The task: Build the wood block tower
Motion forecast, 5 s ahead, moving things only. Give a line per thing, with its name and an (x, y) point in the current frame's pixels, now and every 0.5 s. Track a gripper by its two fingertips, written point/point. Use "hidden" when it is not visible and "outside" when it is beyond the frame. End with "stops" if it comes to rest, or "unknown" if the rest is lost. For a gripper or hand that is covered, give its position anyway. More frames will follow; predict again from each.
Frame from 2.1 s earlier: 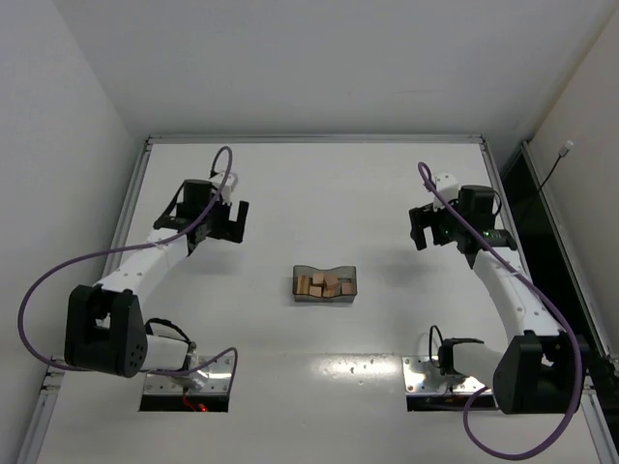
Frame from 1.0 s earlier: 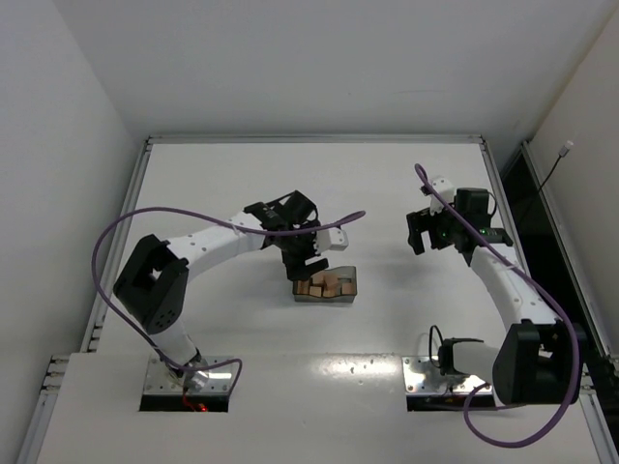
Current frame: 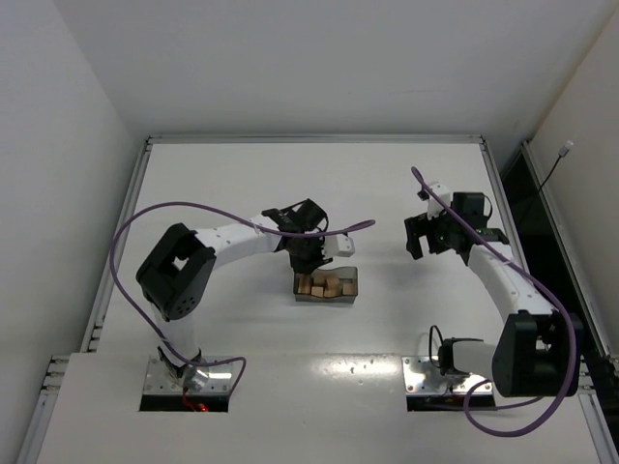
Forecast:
smoky transparent plastic bin: (326, 284) (329, 281) (329, 281) (329, 280) (329, 280) (324, 272) (298, 241) (252, 209) (262, 227) (275, 240) (275, 235)
plain oblong wood block: (333, 282) (336, 277) (336, 277) (336, 277) (336, 277) (332, 270) (324, 257) hidden (276, 229) (309, 265) (330, 284)
grooved oblong wood block: (305, 284) (307, 284) (307, 284) (307, 283) (307, 283) (304, 277) (297, 267) hidden hidden hidden hidden
small wood cube: (319, 279) (321, 277) (321, 277) (321, 277) (321, 277) (318, 270) (309, 257) hidden hidden hidden (275, 272)
small wood cube: (347, 288) (350, 283) (350, 283) (350, 283) (350, 283) (345, 274) (336, 257) hidden (272, 213) hidden hidden
small wood cube: (330, 292) (336, 288) (336, 288) (336, 288) (335, 287) (332, 279) (325, 263) hidden hidden hidden (317, 317)
small wood cube: (317, 291) (322, 289) (322, 289) (322, 289) (322, 288) (318, 280) (311, 267) hidden hidden hidden (305, 334)
robot's left gripper: (311, 271)/(311, 274) (312, 270)/(312, 273) (312, 266)/(313, 272) (314, 262)/(315, 269) (313, 265)/(314, 271) (312, 270)/(312, 270) (269, 223)/(269, 223) (234, 219)/(234, 219) (258, 237)/(258, 237) (272, 244)/(272, 244) (265, 234)/(265, 234)

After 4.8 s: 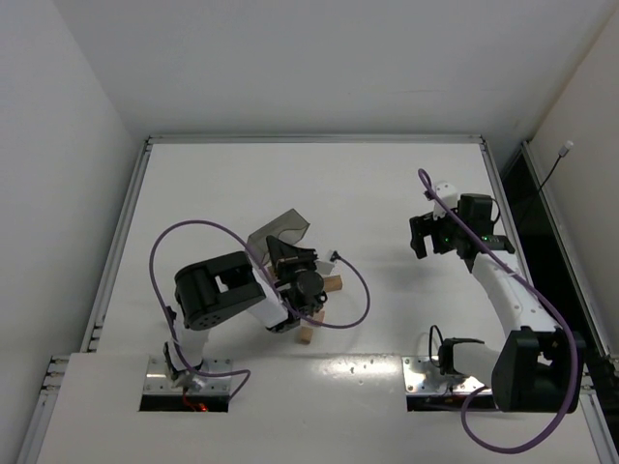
smoky transparent plastic bin: (277, 236) (273, 232) (292, 215) (330, 186) (349, 121) (354, 112) (335, 102) (327, 107) (334, 93) (335, 107) (280, 122)
robot's left gripper: (270, 236)/(270, 236) (265, 233)/(265, 233) (285, 224)/(285, 224) (318, 192)/(318, 192) (324, 139)/(324, 139) (328, 133)/(328, 133) (311, 126)/(311, 126) (290, 123)/(290, 123) (289, 91)/(289, 91) (340, 137)/(340, 137) (261, 134)/(261, 134)
robot's right gripper: (411, 243)/(438, 233) (409, 245)/(436, 235) (409, 247)/(434, 237) (408, 250)/(433, 240) (404, 249)/(429, 239) (401, 251)/(424, 242) (400, 249)/(422, 239) (400, 249)/(422, 240) (399, 249)/(422, 239) (399, 249)/(421, 239) (397, 253)/(419, 243)

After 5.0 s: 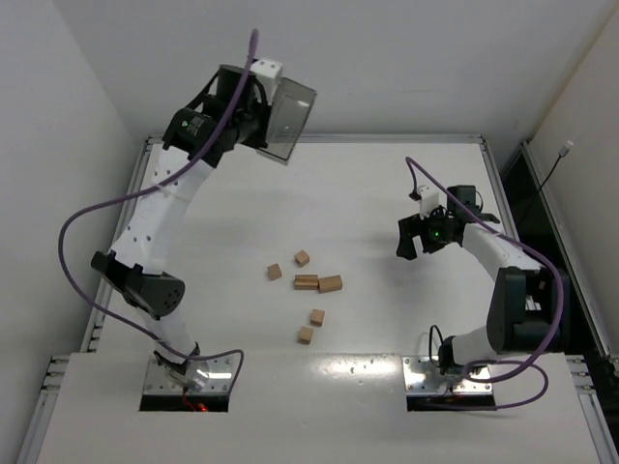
smoky transparent plastic bin: (283, 120) (232, 152) (186, 181) (185, 182) (185, 182) (185, 182) (185, 182) hidden hidden hidden (185, 182)
plain oblong wood block: (330, 284) (330, 284) (330, 284) (330, 284) (330, 284) (330, 284) (330, 284) (330, 284) hidden hidden (330, 263)
robot's left gripper: (267, 134)/(267, 134) (193, 159)/(193, 159) (175, 188)/(175, 188) (172, 193)/(174, 192) (155, 186)/(183, 183) (215, 136)/(246, 154) (257, 232)/(276, 254) (203, 209)/(233, 215) (201, 216)/(228, 218) (202, 218)/(229, 220) (213, 219)/(235, 224)
robot's right gripper: (397, 253)/(419, 243) (396, 255)/(417, 246) (395, 254)/(415, 245) (395, 253)/(415, 245) (394, 251)/(414, 243) (397, 247)/(417, 236) (390, 267)/(405, 246) (345, 297)/(343, 277) (339, 297)/(337, 281) (332, 296)/(330, 280) (332, 286)/(331, 280)

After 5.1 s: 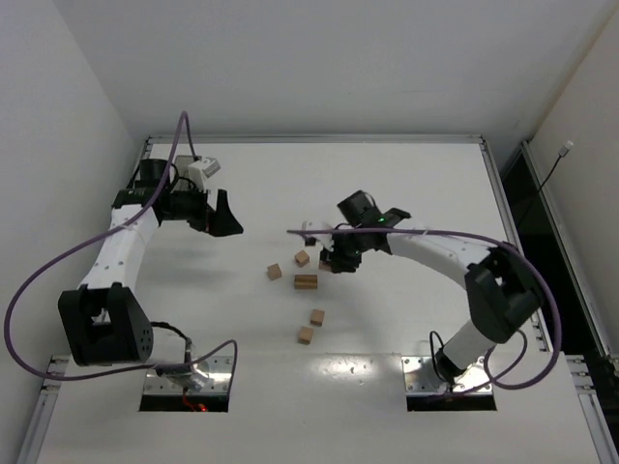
plain oblong wood block: (330, 263) (319, 259) (313, 262) (311, 258) (312, 255) (314, 250) (309, 242) hidden hidden (318, 266) hidden
small wood cube: (302, 258) (302, 258) (302, 258) hidden hidden (302, 258) (302, 258) (303, 260) (308, 267) (327, 291) (327, 291)
robot's left gripper: (226, 221)/(244, 230) (282, 234)/(288, 253) (303, 242)/(305, 262) (308, 248)/(311, 267) (310, 251)/(312, 258) (310, 241)/(313, 247) (307, 236)/(311, 242) (298, 233)/(303, 239) (309, 252)/(313, 257) (319, 261)/(322, 267) (315, 236)/(321, 239)
robot's right gripper: (332, 270)/(332, 264) (317, 271)/(316, 266) (317, 270)/(315, 264) (314, 264)/(312, 259) (315, 263)/(312, 258) (322, 259)/(319, 248) (362, 250)/(363, 237) (369, 252)/(372, 239) (369, 252)/(372, 240) (372, 249)/(376, 237) (379, 236)/(385, 227)

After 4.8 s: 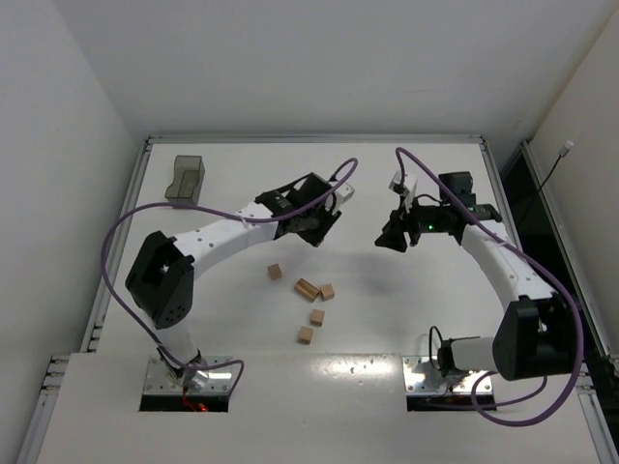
plain oblong wood block: hidden (325, 247) (321, 251) stops
robot's left gripper: (316, 235)/(321, 239) (323, 238)/(330, 240) (320, 250)/(327, 251) (312, 252)/(319, 252) (312, 251)/(319, 251) (309, 250)/(328, 250) (303, 236)/(325, 242) (281, 275)/(282, 300) (299, 282)/(291, 302) (309, 286)/(299, 304) (309, 280)/(300, 297)
robot's right gripper: (376, 242)/(380, 232) (379, 235)/(385, 226) (380, 234)/(386, 225) (380, 235)/(386, 227) (379, 236)/(385, 229) (379, 236)/(385, 229) (381, 244)/(386, 235) (385, 256)/(389, 245) (386, 258)/(390, 247) (390, 256)/(394, 246) (391, 256)/(396, 246)

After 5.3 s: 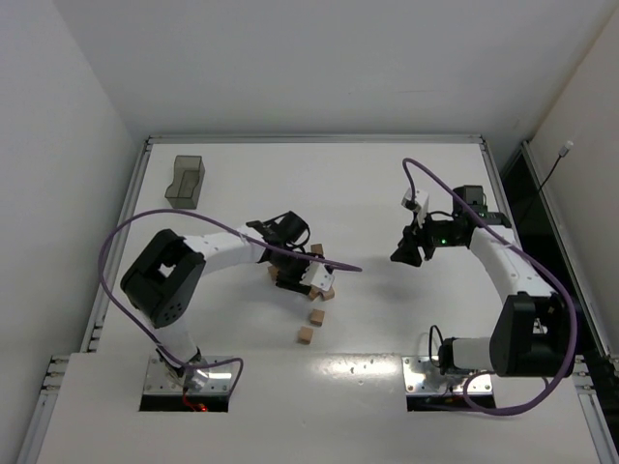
grooved oblong wood block: (308, 290) (317, 275) (326, 260) (337, 255) (347, 252) (346, 246) (344, 238) (335, 237) (321, 240) stops
robot's left gripper: (308, 278)/(302, 291) (304, 288)/(301, 294) (316, 261)/(318, 269) (331, 257)/(333, 264) (339, 256)/(342, 263) (341, 255)/(343, 262) (317, 230)/(331, 249) (230, 198)/(261, 209) (194, 212)/(225, 212) (190, 211)/(218, 207) (194, 212)/(222, 207)
robot's right gripper: (391, 257)/(396, 247) (391, 258)/(395, 249) (381, 241)/(382, 228) (364, 244)/(360, 230) (357, 255)/(351, 237) (355, 249)/(353, 243) (349, 234)/(348, 227) (337, 234)/(337, 228) (323, 241)/(322, 235) (319, 238)/(319, 231) (317, 240)/(316, 235)

